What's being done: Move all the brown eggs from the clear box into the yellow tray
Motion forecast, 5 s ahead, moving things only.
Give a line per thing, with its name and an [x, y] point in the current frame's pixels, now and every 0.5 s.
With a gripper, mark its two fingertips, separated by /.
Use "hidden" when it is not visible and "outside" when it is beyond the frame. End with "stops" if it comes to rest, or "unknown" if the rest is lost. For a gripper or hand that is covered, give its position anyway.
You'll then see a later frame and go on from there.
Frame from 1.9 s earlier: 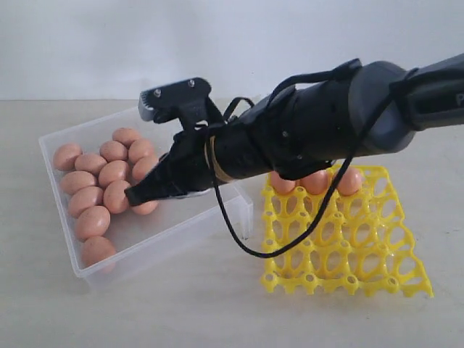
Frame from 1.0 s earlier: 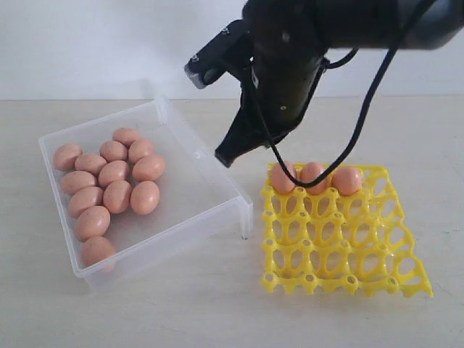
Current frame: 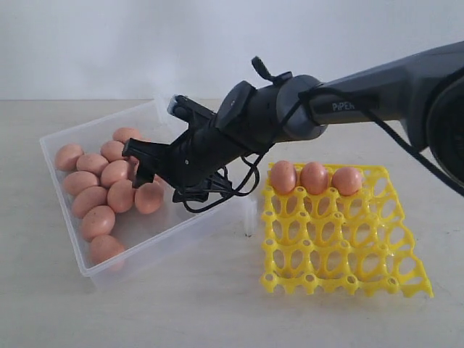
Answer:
brown egg: [149, 197] [147, 201] [150, 170] [338, 132] [403, 175] [398, 181] [385, 178] [373, 176] [373, 177] [373, 183] [372, 183]
robot's right gripper: [135, 182]/[172, 194] [136, 191]/[160, 199] [125, 153]/[155, 151] [322, 116]/[356, 115] [393, 165]/[424, 166] [382, 163]/[409, 156] [361, 167]/[386, 157] [353, 170]/[378, 159] [353, 169]/[378, 159] [352, 169]/[380, 158] [333, 105]/[335, 104]

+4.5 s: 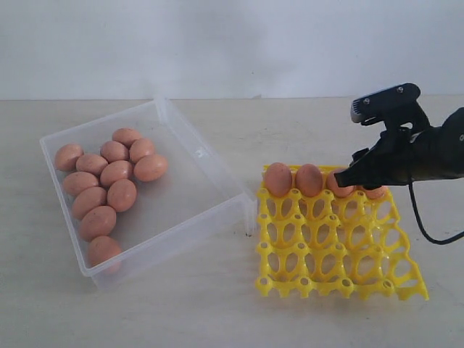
brown egg: [105, 254] [105, 254] [105, 254] [105, 254] [108, 253] [112, 246] [92, 213] [61, 153] [149, 125] [215, 129] [267, 153]
robot's right gripper: [351, 170]/[380, 160] [344, 102]/[348, 102] [124, 185]/[125, 185] [66, 234]/[102, 215] [90, 258]/[123, 238] [95, 258]/[122, 241] [75, 214]/[106, 201] [23, 142]/[61, 125] [47, 173]/[89, 144] [278, 77]/[306, 79] [251, 148]/[262, 145]

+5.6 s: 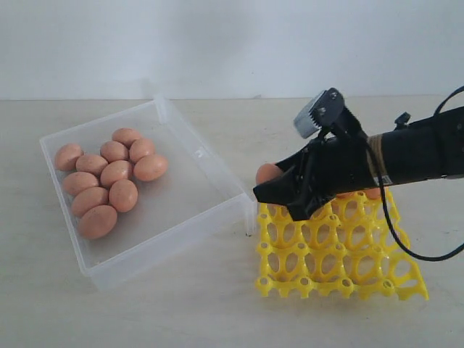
brown egg: [270, 179] [275, 183] [276, 187] [276, 197] [277, 202] stops
robot's right gripper: [258, 190]/[270, 174] [259, 194]/[273, 177] [264, 201]/[278, 184] [261, 202]/[279, 183] [252, 195]/[271, 179] [176, 154]/[200, 143] [85, 153]/[114, 148] [59, 192]/[59, 192] [48, 109]/[48, 109] [129, 163]/[131, 161] [81, 185]/[118, 179]

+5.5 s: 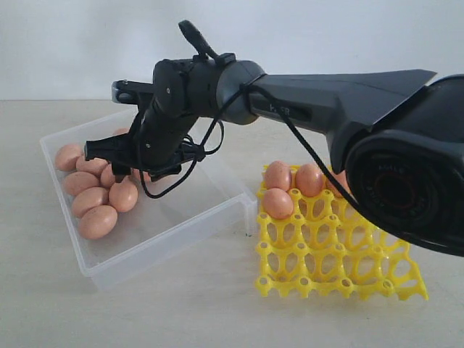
brown egg: [123, 196] [131, 195] [125, 182] hidden hidden hidden [308, 189] [309, 190] [310, 192] [310, 194] [310, 197]
robot's right gripper: [117, 178]/[150, 177] [117, 192]/[144, 194] [106, 188]/[135, 186] [78, 151]/[113, 144] [238, 140]/[265, 137] [313, 168]/[337, 149] [298, 196]/[319, 177] [290, 204]/[310, 185] [294, 200]/[315, 182] [297, 203]/[318, 186] [291, 158]/[325, 138]

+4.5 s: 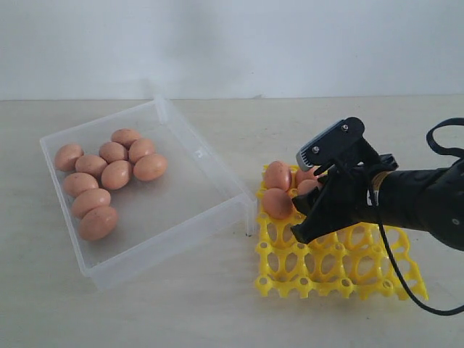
brown egg: [310, 194] [310, 197] [310, 199] [310, 202] [308, 206] stops
yellow egg tray: [335, 234] [335, 234] [335, 234] [334, 236] [330, 240] stops
robot's right gripper: [297, 203]/[318, 186] [291, 158]/[325, 138] [331, 180]/[331, 180] [334, 214]/[334, 214] [325, 209]/[325, 209] [327, 173]/[327, 172] [281, 89]/[281, 89] [111, 159]/[111, 159] [93, 231]/[93, 231] [55, 224]/[47, 177] [85, 227]/[81, 184]

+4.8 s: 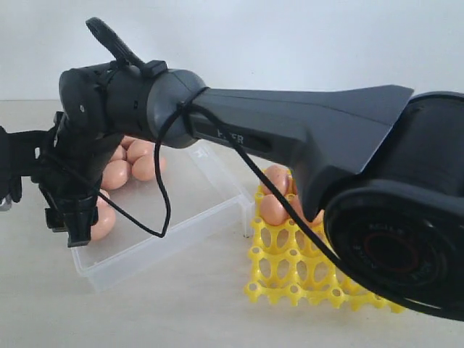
brown egg: [96, 224] [96, 224] [95, 227] [106, 220] [157, 198] [241, 182] [325, 165] [341, 190] [348, 199] [341, 205] [339, 210]
robot's right gripper: [59, 226]/[54, 181] [84, 223]/[84, 189] [95, 243]/[93, 214] [97, 237]/[109, 212] [107, 207]/[130, 184] [262, 152]/[296, 134] [342, 147]/[368, 147] [320, 210]/[339, 201] [333, 209]/[354, 201] [325, 214]/[346, 205] [326, 217]/[350, 207]

